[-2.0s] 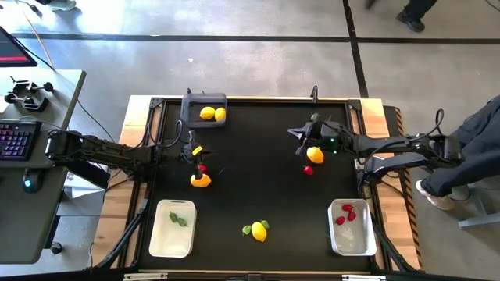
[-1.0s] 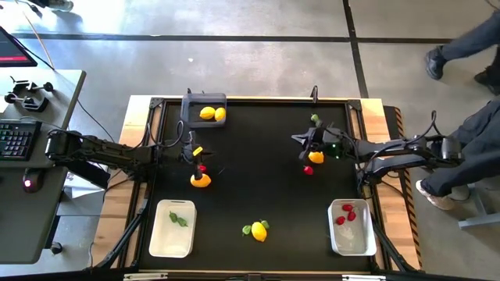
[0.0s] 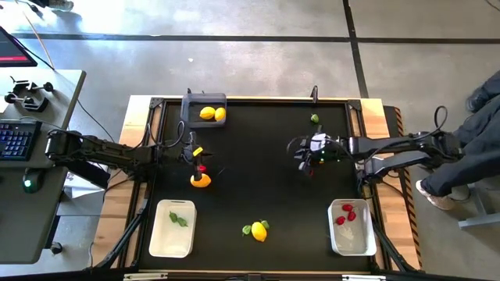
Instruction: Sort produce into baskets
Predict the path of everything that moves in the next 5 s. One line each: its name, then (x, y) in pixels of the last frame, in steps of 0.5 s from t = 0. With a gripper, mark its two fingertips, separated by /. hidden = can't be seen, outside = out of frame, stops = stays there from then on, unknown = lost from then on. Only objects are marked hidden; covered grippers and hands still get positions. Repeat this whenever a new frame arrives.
large yellow lemon: hidden hidden hidden hidden (288, 147) (276, 144) (263, 142) (251, 141) (243, 147) (236, 152) (232, 153)
left gripper: (215, 154)/(215, 151) (216, 155)/(216, 152) (216, 155)/(216, 152) (215, 156)/(215, 154) (213, 158)/(213, 156) (218, 154)/(218, 150) (223, 149)/(223, 143) (227, 148)/(227, 140) (230, 156)/(230, 143) (233, 163)/(233, 146) (234, 163)/(234, 145)
right gripper: (299, 144)/(296, 158) (313, 145)/(308, 160) (318, 146)/(311, 160) (309, 145)/(302, 157) (291, 141)/(286, 153) (277, 138)/(273, 151) (264, 135)/(260, 148) (252, 135)/(249, 149) (244, 140)/(242, 154) (236, 144)/(236, 160) (233, 146)/(232, 161)

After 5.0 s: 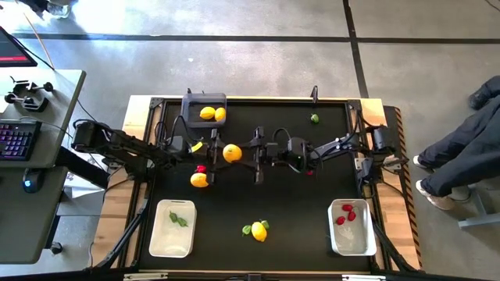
large yellow lemon: (232, 153) (231, 151) (231, 146) (230, 141) (229, 137) (228, 135) (222, 134) stops
left gripper: (234, 163)/(234, 145) (234, 161)/(234, 143) (235, 157)/(235, 139) (236, 153)/(235, 136) (237, 150)/(235, 135) (237, 147)/(235, 138) (235, 147)/(232, 139) (230, 147)/(225, 136) (221, 145)/(216, 129) stops
right gripper: (233, 146)/(232, 161) (231, 142)/(231, 159) (232, 138)/(230, 155) (232, 135)/(230, 150) (232, 132)/(231, 146) (233, 133)/(231, 145) (237, 132)/(234, 144) (241, 133)/(237, 146) stops

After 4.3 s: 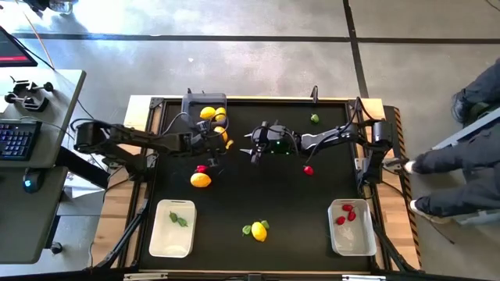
large yellow lemon: (220, 135) (220, 135) (220, 135) (220, 135) (217, 136) (209, 140) (208, 140) (207, 140) hidden hidden (206, 140)
left gripper: (223, 144)/(218, 128) (220, 145)/(215, 130) (217, 147)/(212, 132) (214, 149)/(209, 133) (207, 155)/(203, 140) (207, 155)/(203, 140) (207, 151)/(203, 136) (208, 148)/(204, 133) (208, 147)/(208, 131) (202, 140)/(208, 127) (199, 138)/(209, 125)
right gripper: (244, 137)/(239, 150) (243, 136)/(238, 149) (243, 135)/(237, 147) (242, 133)/(236, 146) (230, 133)/(225, 145) (218, 133)/(215, 144) (218, 134)/(215, 144) (219, 135)/(216, 145) (222, 136)/(219, 146) (235, 138)/(232, 149) (248, 142)/(244, 149)

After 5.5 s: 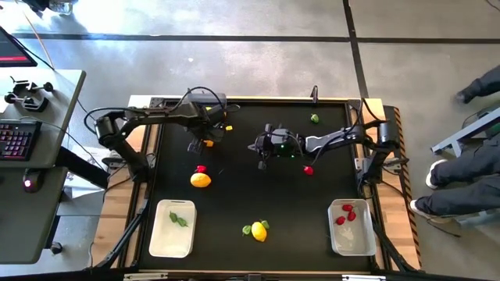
large yellow lemon: (206, 140) (206, 140) (206, 140) (206, 138) hidden hidden hidden (195, 104) (194, 107) (193, 112) (193, 114)
left gripper: (201, 143)/(213, 131) (202, 144)/(213, 133) (202, 144)/(212, 133) (201, 142)/(212, 132) (197, 132)/(207, 123) (192, 122)/(202, 112) (192, 117)/(201, 106) (193, 112)/(200, 102) (197, 114)/(200, 102) (203, 119)/(199, 105) (212, 132)/(207, 120)

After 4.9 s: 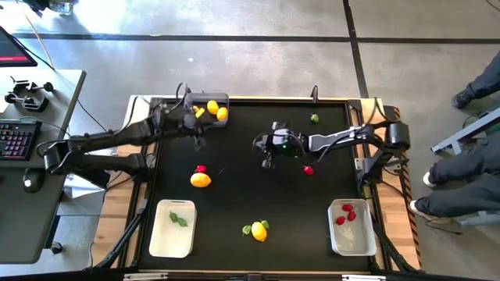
small green pepper: (315, 119) (315, 119) (315, 119) hidden hidden hidden hidden hidden hidden (243, 172) (243, 174)
left gripper: (212, 129)/(206, 115) (210, 147)/(209, 142) (210, 157)/(211, 155) (211, 159)/(211, 157) (211, 159)/(211, 157) (210, 159)/(210, 156) (209, 160)/(209, 158) (212, 164)/(213, 159) (216, 168)/(217, 160) (220, 173)/(221, 161) (233, 176)/(233, 160)
right gripper: (255, 143)/(254, 146) (259, 151)/(257, 158) (272, 136)/(266, 150) (298, 116)/(292, 131) (314, 111)/(310, 125) (316, 114)/(312, 123) (316, 114)/(312, 121) (295, 130)/(292, 136) (269, 149)/(268, 155) (243, 169)/(243, 174) (243, 171)/(243, 176)

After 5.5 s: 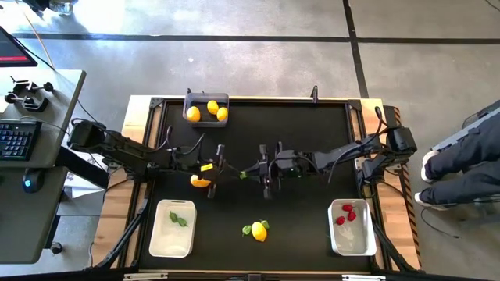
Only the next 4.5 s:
small green pepper: (243, 175) (242, 176) (217, 194) (192, 212) (185, 215) (179, 217) stops
left gripper: (241, 177)/(241, 173) (240, 176)/(241, 173) (215, 194)/(216, 191) (190, 212)/(192, 209) (183, 216)/(186, 213) (177, 220)/(182, 216) (178, 215)/(186, 208) (187, 190)/(192, 180) (197, 178)/(199, 166) (202, 177)/(203, 163)
right gripper: (243, 172)/(243, 177) (243, 171)/(243, 178) (243, 167)/(243, 178) (244, 163)/(244, 177) (244, 164)/(244, 177) stops

